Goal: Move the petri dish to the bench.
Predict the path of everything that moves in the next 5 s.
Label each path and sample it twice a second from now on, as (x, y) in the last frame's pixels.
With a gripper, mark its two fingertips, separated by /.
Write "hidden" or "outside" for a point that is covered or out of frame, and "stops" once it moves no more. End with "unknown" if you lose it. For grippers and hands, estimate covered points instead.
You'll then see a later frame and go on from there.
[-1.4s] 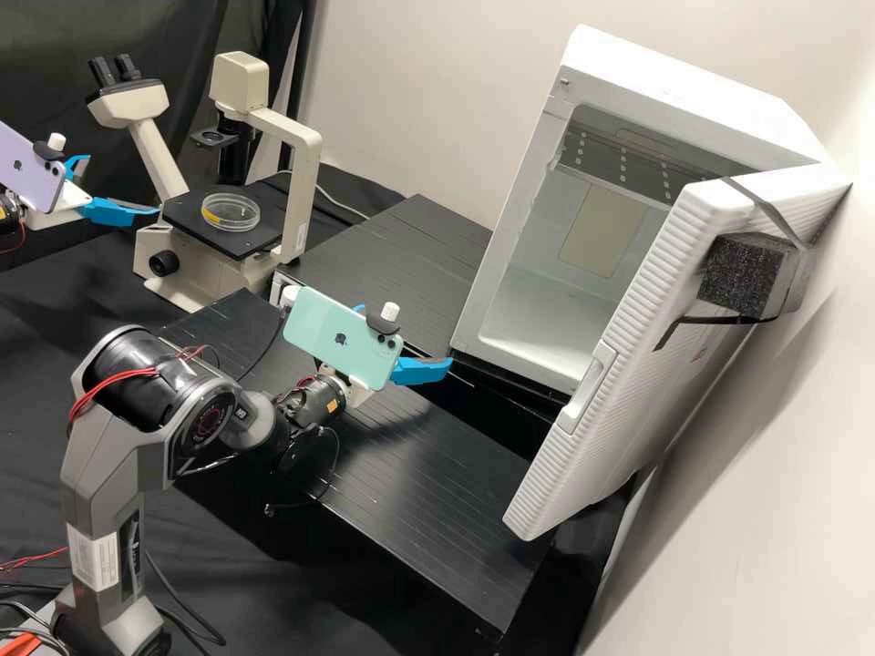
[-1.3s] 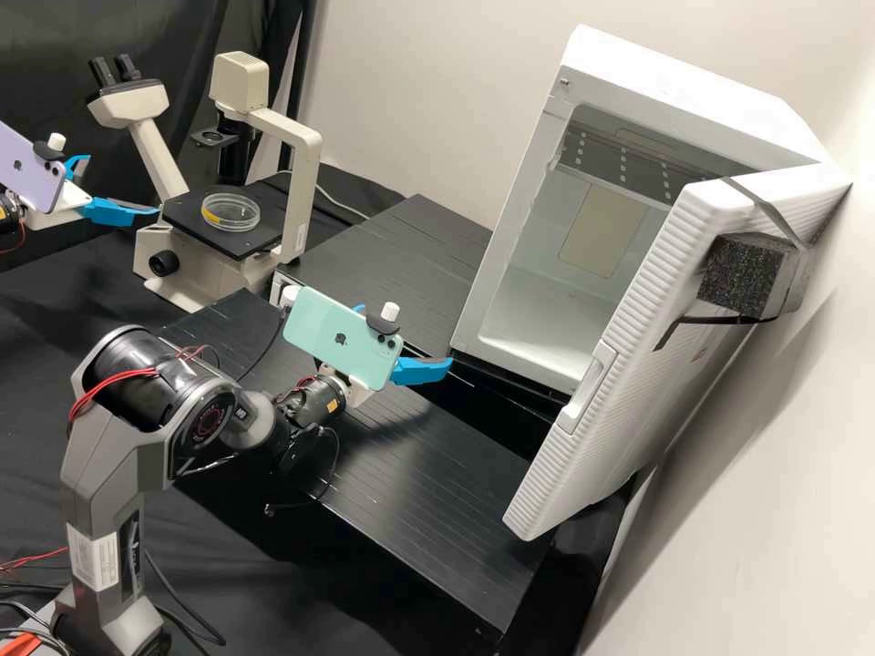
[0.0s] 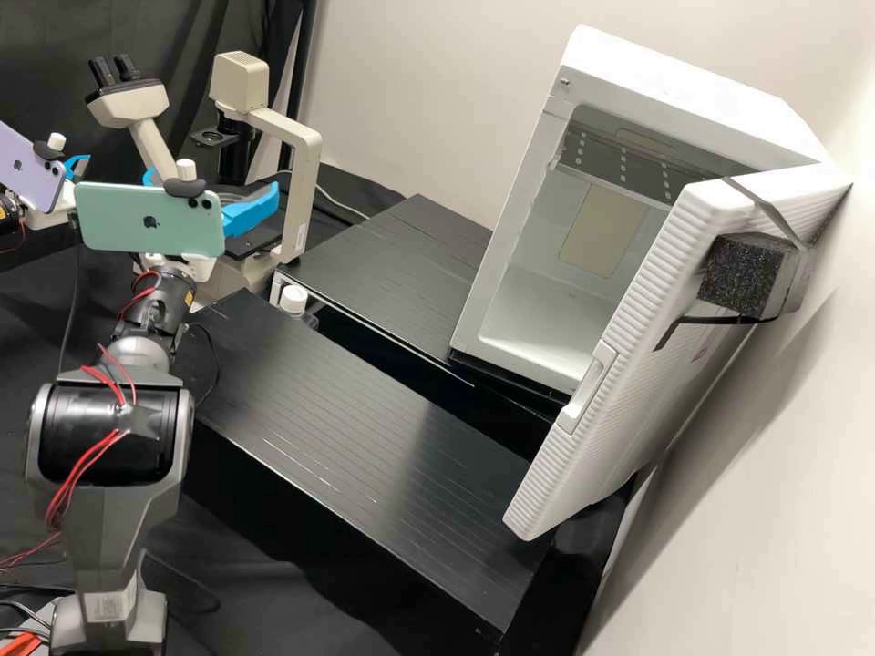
robot's right gripper: (278, 194)/(137, 177) (253, 177)/(122, 167) (273, 180)/(152, 166) (265, 191)/(149, 177) (279, 207)/(167, 176) (274, 202)/(162, 168) (269, 221)/(161, 193) (283, 227)/(179, 195) (277, 228)/(172, 195) (281, 234)/(177, 205) (268, 224)/(196, 204)

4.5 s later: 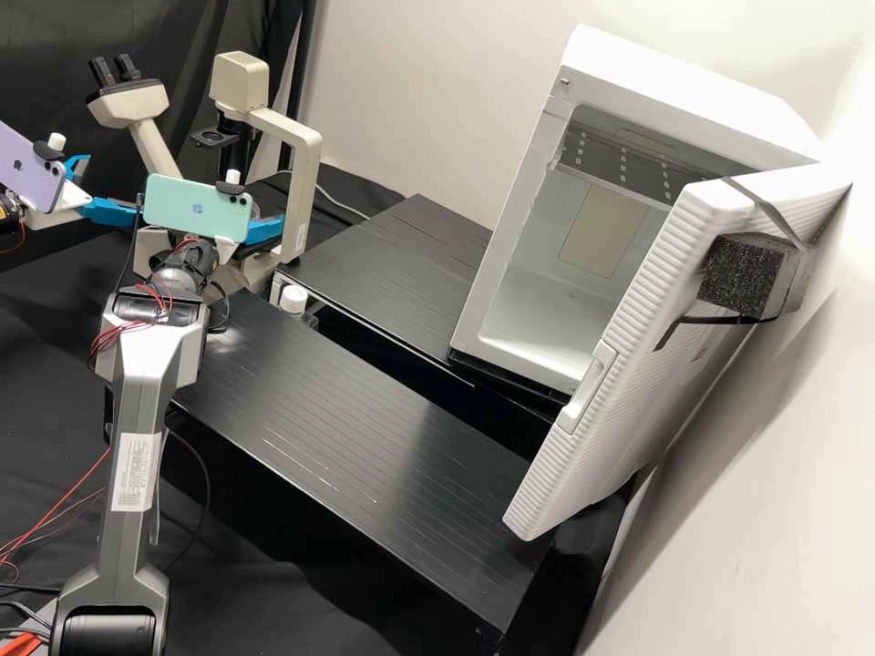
clear petri dish: (230, 210) (230, 210) (230, 210) (230, 211) (231, 214) (235, 227) (251, 260) (280, 315) (319, 381) (323, 391) (327, 395)
robot's right gripper: (281, 234)/(177, 205) (268, 224)/(196, 204) (266, 224)/(194, 202) (265, 223)/(193, 201) (264, 227)/(190, 203) (269, 233)/(192, 211) (295, 264)/(214, 241) (324, 334)/(238, 309) (376, 399)/(292, 358) (363, 412)/(279, 375) (375, 419)/(294, 379)

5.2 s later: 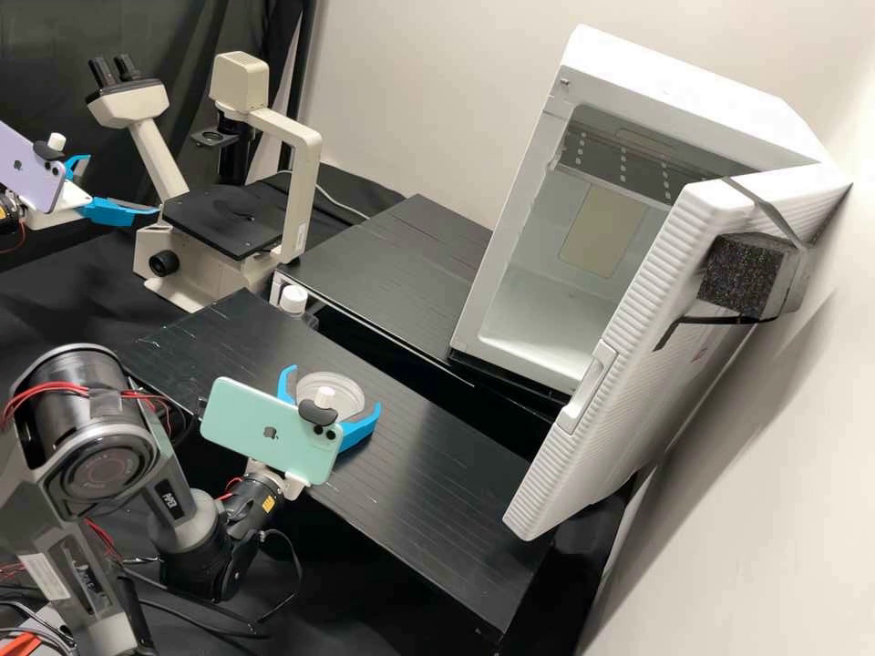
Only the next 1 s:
robot's right gripper: (377, 420)/(295, 379) (397, 435)/(282, 373) (400, 431)/(283, 371)

